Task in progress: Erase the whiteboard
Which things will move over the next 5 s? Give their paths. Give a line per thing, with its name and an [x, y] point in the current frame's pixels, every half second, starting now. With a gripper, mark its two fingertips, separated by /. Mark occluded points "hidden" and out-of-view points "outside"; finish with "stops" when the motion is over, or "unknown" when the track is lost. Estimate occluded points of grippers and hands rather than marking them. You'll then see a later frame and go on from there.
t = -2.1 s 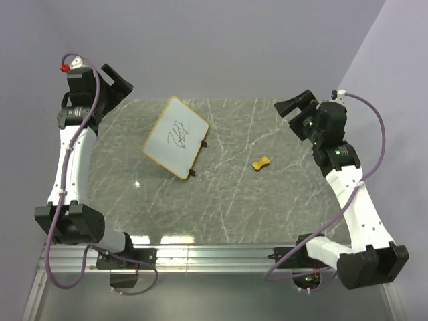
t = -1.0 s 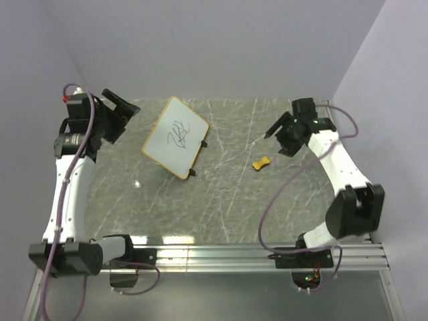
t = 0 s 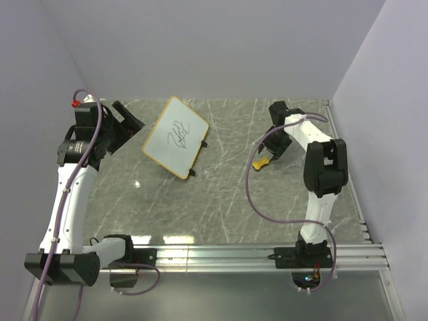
yellow bone-shaped eraser: [261, 163] [261, 163] [260, 162] [258, 161] [256, 156] [240, 149] [199, 136] [170, 147] [184, 155] [187, 161] [169, 156]
robot's left gripper: [124, 139]/[141, 123] [125, 138]/[143, 121] [126, 136]/[145, 120] [140, 130]/[158, 118] [153, 121]/[164, 114] [167, 123]/[168, 122] [166, 132]/[166, 132] stops
robot's right gripper: [260, 154]/[270, 161] [254, 160]/[265, 167] [259, 164]/[263, 166] [257, 166]/[261, 169] [254, 155]/[259, 158] [248, 150]/[252, 152] [187, 132]/[190, 135] [165, 146]/[168, 149] [185, 159]/[189, 161] [188, 163]/[192, 164] [164, 155]/[168, 157]

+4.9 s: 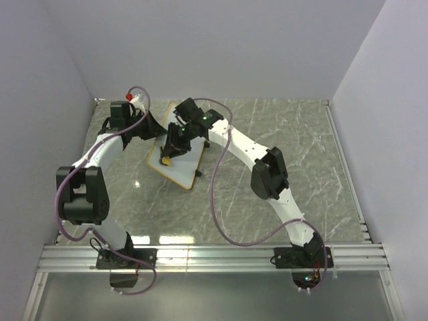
yellow-framed whiteboard: [177, 145] [177, 146] [178, 147] [179, 146] [180, 146] [184, 143] [186, 137] [186, 137] [186, 137] [186, 137] [190, 138]
yellow bone-shaped eraser: [167, 156] [184, 155] [192, 154] [178, 139] [191, 145] [200, 148] [188, 117] [196, 120] [204, 131] [206, 128] [246, 142]
robot's left gripper: [166, 133]/[167, 132] [166, 133]/[167, 133] [167, 134]/[167, 134] [169, 134]/[170, 133] [170, 133]/[171, 133] [180, 130]/[181, 130] [180, 125]/[181, 125] [180, 125]/[181, 125] [181, 125]/[181, 125] [181, 125]/[182, 125] [186, 125]/[187, 125]
robot's right gripper: [163, 156]/[168, 157] [185, 156]/[190, 158] [189, 156]/[194, 158] [171, 137]/[175, 140] [192, 152]/[196, 154] [195, 149]/[198, 152] [184, 115]/[186, 119] [196, 124]/[198, 128] [200, 131]/[202, 135] [197, 127]/[199, 131] [245, 138]/[249, 140]

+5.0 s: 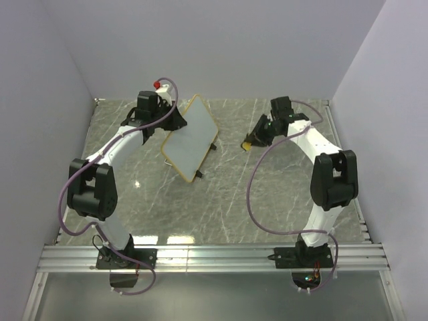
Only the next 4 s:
yellow-framed whiteboard: [191, 138] [192, 146] stops
yellow bone-shaped eraser: [248, 142] [253, 160] [256, 167] [257, 170] stops
robot's left gripper: [186, 126]/[187, 126] [179, 144]/[186, 143] [178, 154]/[188, 152] [169, 154]/[183, 152] [145, 143]/[165, 137] [112, 125]/[134, 114] [110, 127]/[136, 116] [107, 132]/[131, 119] [111, 138]/[133, 125]
robot's right gripper: [246, 141]/[249, 144] [251, 161]/[255, 163] [248, 161]/[264, 169] [248, 144]/[266, 152] [248, 138]/[264, 144] [258, 157]/[274, 160] [258, 164]/[273, 167] [271, 157]/[289, 162] [272, 152]/[289, 159]

